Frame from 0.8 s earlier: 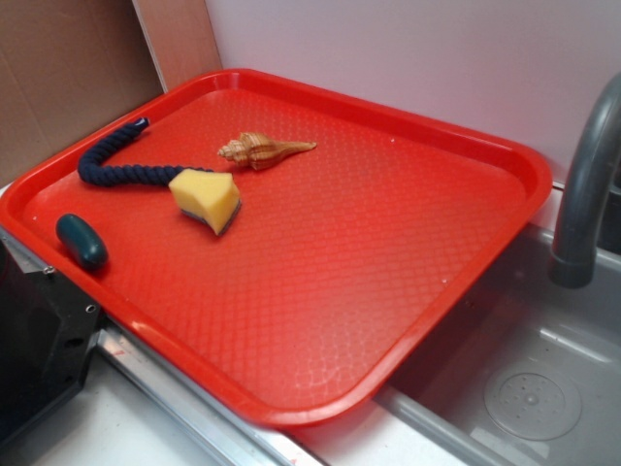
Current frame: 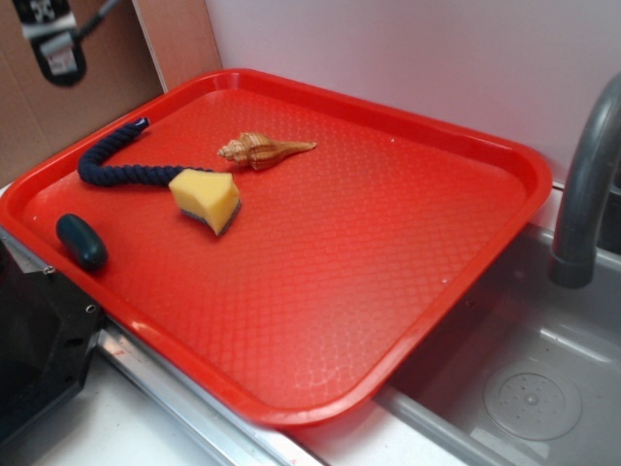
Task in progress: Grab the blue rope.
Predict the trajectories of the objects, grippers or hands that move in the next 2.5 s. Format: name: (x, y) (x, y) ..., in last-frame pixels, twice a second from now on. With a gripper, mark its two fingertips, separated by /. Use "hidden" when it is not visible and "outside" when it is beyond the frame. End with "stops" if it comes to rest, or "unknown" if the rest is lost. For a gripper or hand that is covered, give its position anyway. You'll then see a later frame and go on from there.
blue rope: (128, 163) (128, 163) (128, 163) (132, 164) (111, 132) (109, 60)
robot's right gripper: (69, 50)/(80, 83) (122, 149)/(117, 190) (153, 169)/(148, 207) (156, 180)/(153, 200) (115, 140)/(117, 157) (123, 32)/(141, 46)

